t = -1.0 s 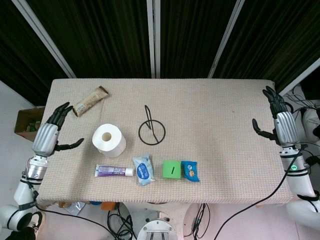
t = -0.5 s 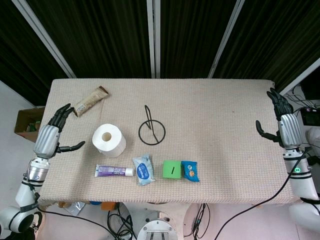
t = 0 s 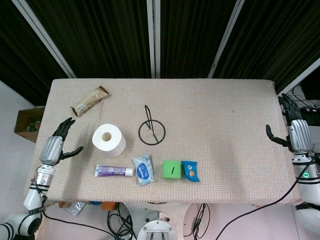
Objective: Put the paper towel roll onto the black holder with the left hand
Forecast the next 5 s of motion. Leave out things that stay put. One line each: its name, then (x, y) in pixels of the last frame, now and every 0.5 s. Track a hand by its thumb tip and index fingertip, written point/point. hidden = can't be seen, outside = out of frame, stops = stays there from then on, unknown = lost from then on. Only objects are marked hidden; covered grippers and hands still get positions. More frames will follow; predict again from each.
white paper towel roll: (109, 140) (109, 140) (109, 140) (110, 140) (110, 140) (102, 129) (96, 109) (109, 95) (130, 96) (139, 99) (142, 104)
left robot hand: (83, 148)/(72, 118) (98, 155)/(87, 124) (108, 153)/(95, 121) (113, 152)/(103, 120) (114, 152)/(105, 121) (106, 143)/(96, 112) (101, 125)/(91, 90) (114, 113)/(105, 73) (135, 112)/(129, 74) (143, 115)/(139, 77) (145, 119)/(142, 82)
right robot hand: (267, 125)/(278, 97) (271, 122)/(284, 94) (271, 123)/(284, 94) (272, 122)/(285, 94) (274, 122)/(287, 94) (278, 129)/(290, 101) (281, 146)/(290, 120) (282, 156)/(287, 130) (285, 154)/(291, 129) stops

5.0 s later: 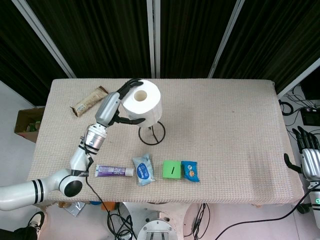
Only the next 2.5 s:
white paper towel roll: (142, 104) (143, 108) (144, 113) (146, 114) (152, 125) (151, 126)
left robot hand: (145, 119)/(142, 82) (146, 124)/(144, 88) (146, 127)/(143, 88) (146, 128)/(141, 86) (141, 129)/(135, 86) (121, 131)/(113, 86)

